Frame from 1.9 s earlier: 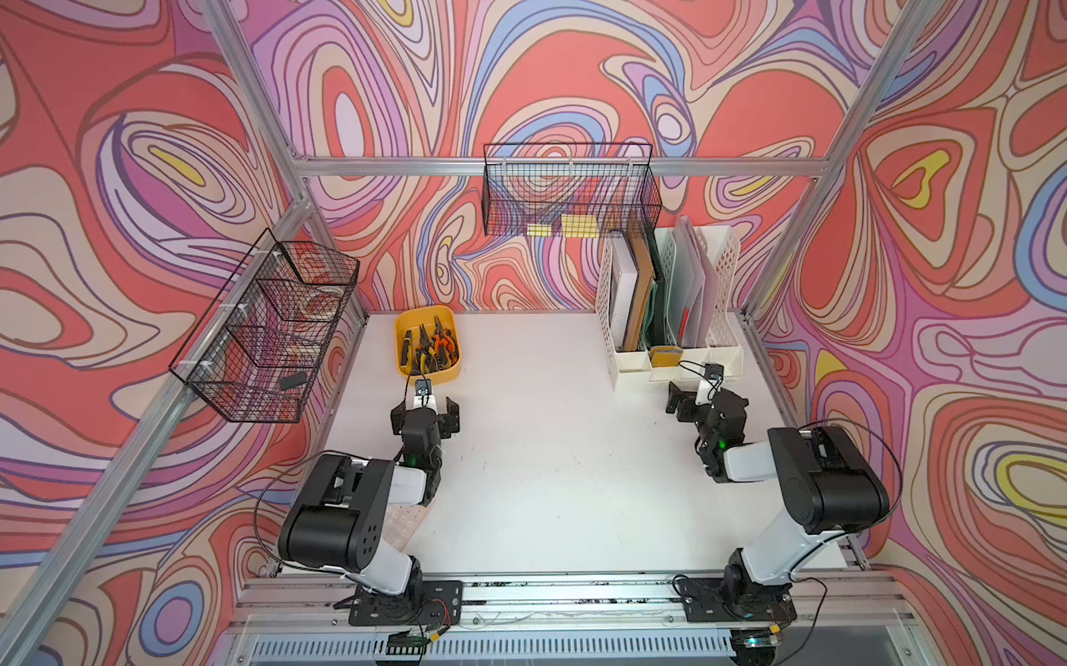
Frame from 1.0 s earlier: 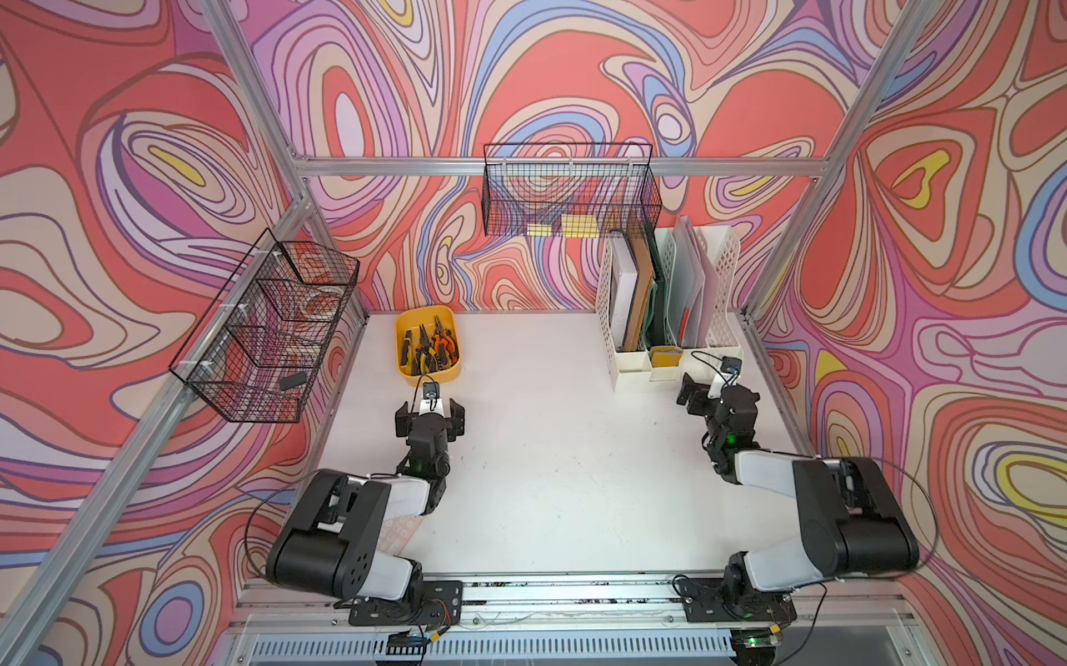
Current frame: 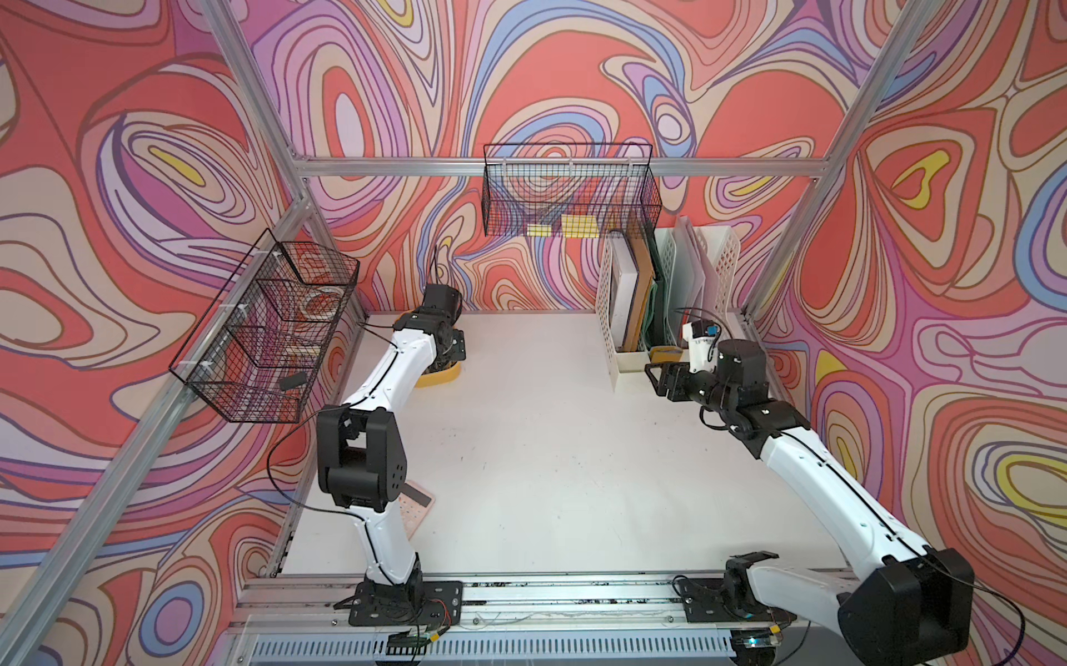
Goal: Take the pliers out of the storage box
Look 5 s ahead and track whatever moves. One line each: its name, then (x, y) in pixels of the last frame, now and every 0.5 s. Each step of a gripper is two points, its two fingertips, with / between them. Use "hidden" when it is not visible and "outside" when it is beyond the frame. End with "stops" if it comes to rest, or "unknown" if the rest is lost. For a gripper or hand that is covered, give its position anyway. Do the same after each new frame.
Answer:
yellow storage box of tools: (429, 345) (429, 345) (429, 345) (429, 345) (429, 345) (429, 345) (432, 341) (439, 348) (483, 367) (520, 406) (550, 447)
yellow-handled needle-nose pliers: hidden (429, 350) (429, 350) (429, 350) (429, 350) (429, 350) (432, 347) (439, 353) (483, 373) (520, 415) (550, 459)
orange-handled long-nose pliers: hidden (443, 340) (443, 340) (443, 340) (443, 340) (443, 340) (446, 336) (451, 341) (496, 362) (534, 400) (567, 441)
orange and black combination pliers: hidden (443, 348) (443, 348) (443, 348) (443, 348) (443, 348) (447, 344) (454, 350) (499, 371) (537, 412) (568, 454)
robot's left gripper: (416, 351)/(452, 349) (406, 348)/(429, 346) (385, 347)/(410, 344) (387, 354)/(405, 350) (389, 354)/(400, 350) (394, 352)/(402, 348) (401, 350)/(404, 349) (407, 358)/(409, 357) (449, 374)/(451, 373) (500, 414)/(503, 413) (514, 455)/(517, 454)
robot's right gripper: (646, 368)/(671, 367) (623, 393)/(646, 389) (605, 408)/(627, 403) (599, 420)/(618, 415) (600, 429)/(616, 425) (598, 431)/(614, 428) (599, 428)/(614, 425) (606, 425)/(622, 423) (619, 422)/(635, 420) (625, 422)/(644, 421) (607, 434)/(629, 432)

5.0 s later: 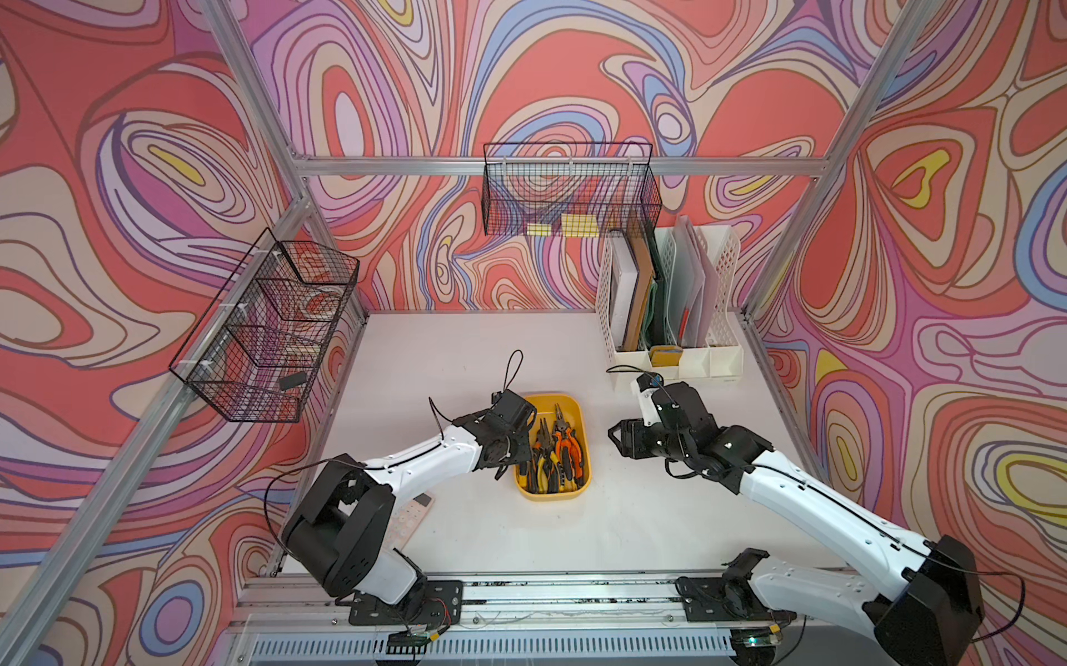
yellow storage box of tools: (550, 446) (550, 461) (547, 472) stops
yellow-handled needle-nose pliers: (550, 458) (549, 474) (546, 487) (544, 491) (544, 491) (544, 491) (544, 491) (544, 494) (547, 492) (566, 475) (619, 441)
orange-handled long-nose pliers: (567, 440) (567, 454) (563, 466) stops
orange and black combination pliers: (568, 453) (568, 468) (566, 479) stops
robot's left gripper: (515, 453)/(518, 452) (513, 472)/(516, 471) (508, 482)/(511, 481) (469, 477)/(512, 467) (449, 476)/(495, 465) (443, 482)/(488, 471) stops
robot's right gripper: (608, 434)/(631, 431) (587, 445)/(606, 444) (559, 472)/(579, 470) (534, 459)/(553, 457) (532, 486)/(549, 482) (534, 493)/(551, 486) (537, 493)/(551, 487) (543, 491)/(550, 487) (547, 483)/(553, 479) (558, 460)/(565, 456) (622, 428)/(629, 426)

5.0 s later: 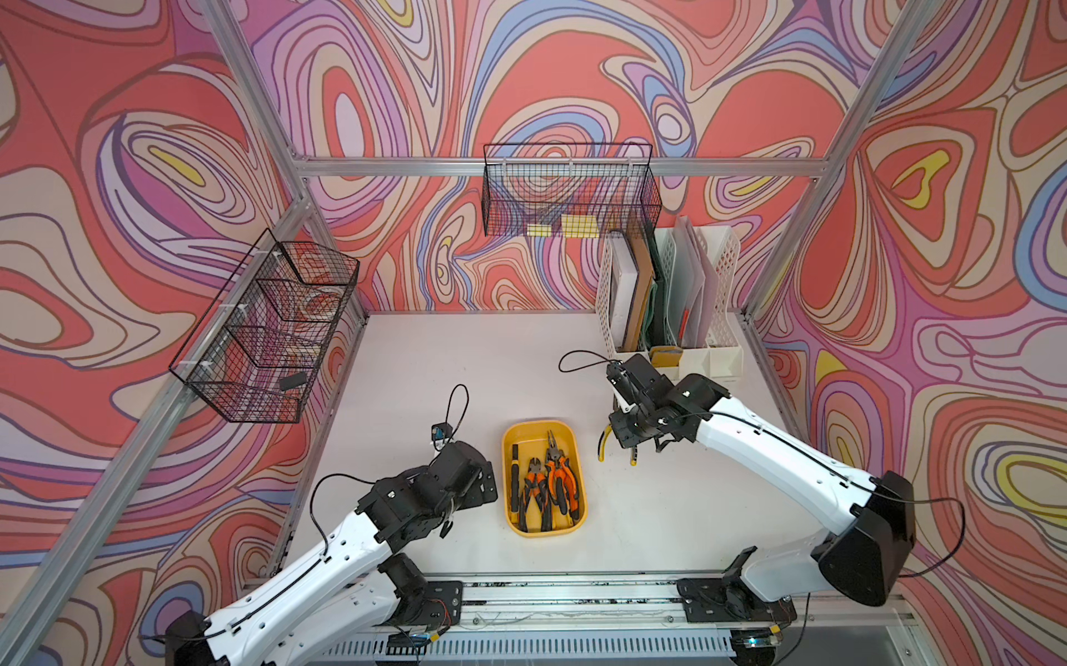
robot's right gripper: (622, 428)/(629, 426) (618, 448)/(624, 446) (608, 448)/(614, 446) (598, 445)/(623, 436) (600, 412)/(624, 407) (560, 455)/(585, 449) (538, 464)/(559, 458) (548, 469)/(570, 461) stops

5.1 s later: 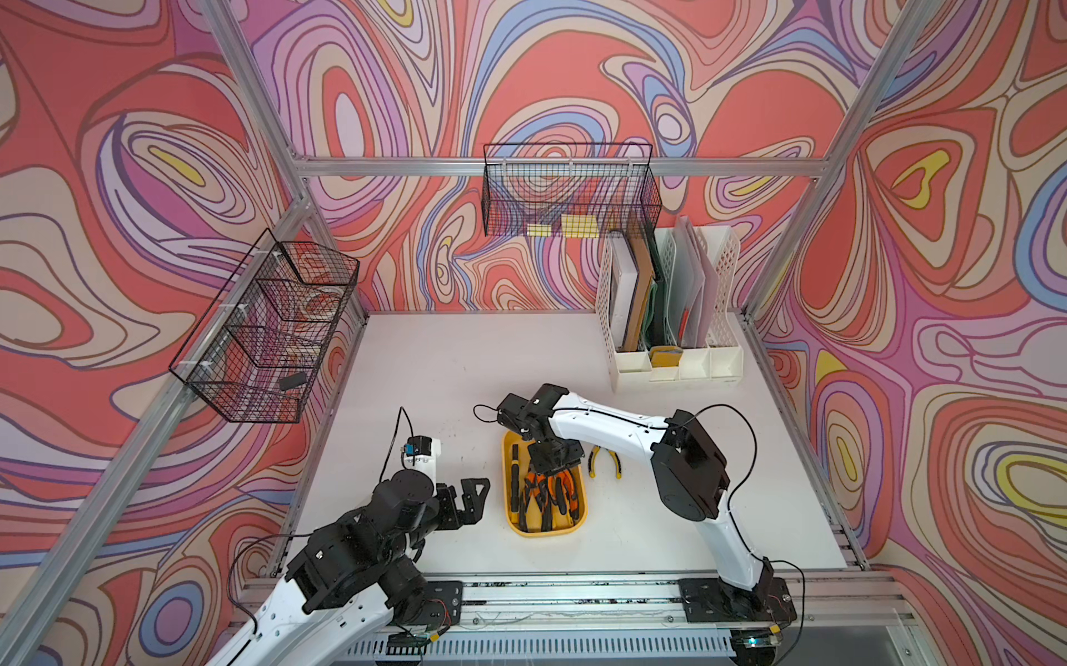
orange-handled long-nose pliers: (560, 470) (560, 470) (560, 470) (560, 470) (560, 468) (563, 453) (606, 434) (641, 439) (639, 447) stops
robot's right gripper: (556, 471)/(570, 466) (559, 466)/(566, 463) (556, 466)/(570, 460) (558, 465)/(567, 462) (557, 464)/(566, 461) (552, 444)/(562, 442) (614, 404)/(624, 403) (636, 433)/(646, 431) (634, 441)/(643, 440) (635, 446)/(649, 444) (627, 432)/(667, 430)

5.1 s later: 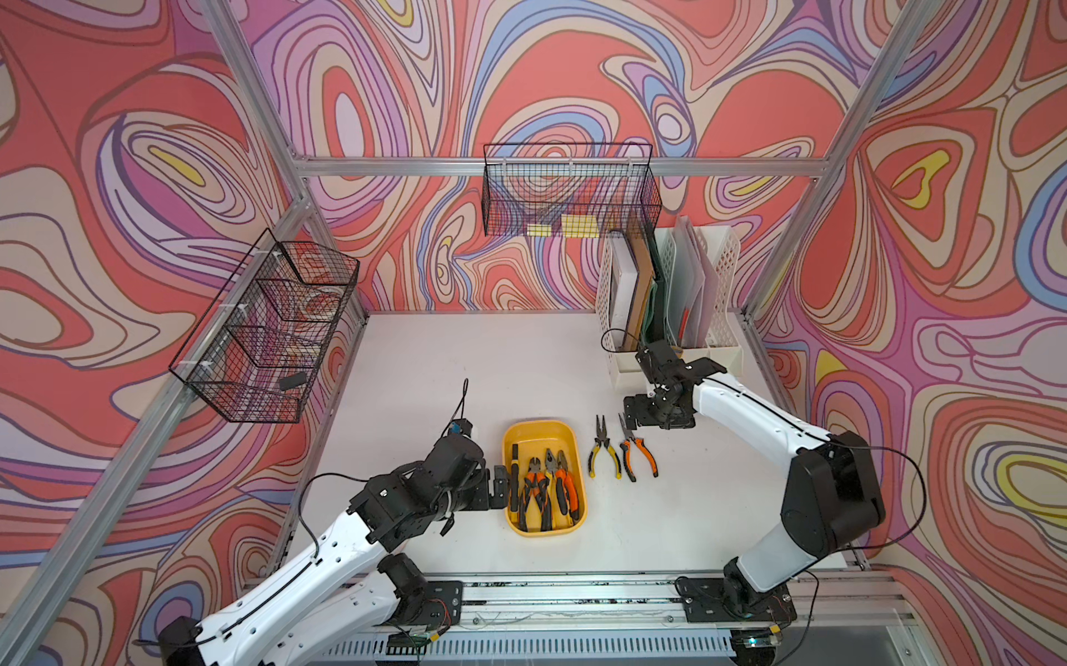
orange and black combination pliers: (563, 483) (563, 483) (563, 483) (563, 483) (563, 483) (563, 483) (564, 482) (568, 477) (554, 458) (493, 417) (463, 413)
robot's left gripper: (466, 482)/(511, 481) (488, 482)/(529, 480) (523, 479)/(564, 480) (538, 481)/(573, 483) (544, 484)/(571, 485) (552, 479)/(573, 480) (555, 479)/(567, 481) (555, 476)/(560, 477) (558, 451)/(564, 452) (487, 398)/(493, 400) (440, 399)/(447, 401)
robot's right gripper: (630, 423)/(669, 422) (641, 425)/(677, 429) (645, 423)/(679, 427) (648, 430)/(680, 434) (651, 434)/(680, 438) stops

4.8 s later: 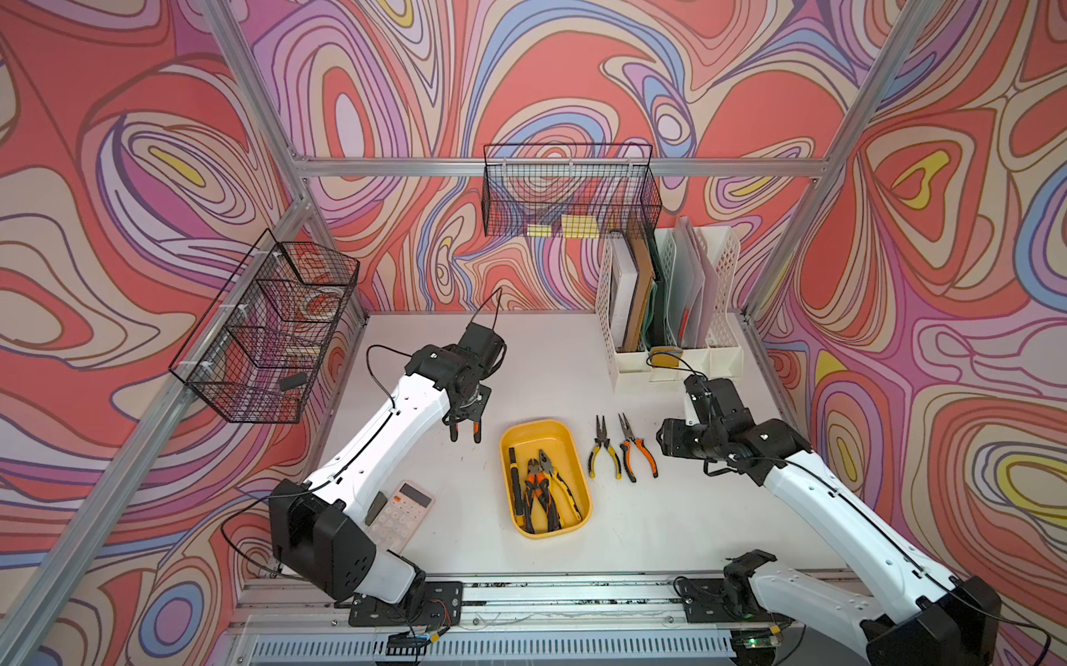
orange and black combination pliers: (465, 418) (461, 407) (456, 398) (452, 395) stops
robot's left gripper: (454, 400)/(461, 403) (447, 397)/(453, 399) (442, 392)/(447, 394) (441, 392)/(446, 394) (431, 382)/(449, 387) (423, 360)/(466, 363) (447, 419)/(489, 417) (454, 447)/(495, 445) stops
robot's right gripper: (658, 436)/(682, 438) (658, 438)/(683, 441) (656, 439)/(684, 441) (654, 440)/(683, 443) (654, 440)/(684, 443) (652, 441)/(685, 443) (639, 432)/(666, 433) (571, 473)/(598, 468) (545, 484)/(571, 478) (536, 499)/(557, 492) (544, 502)/(556, 498)

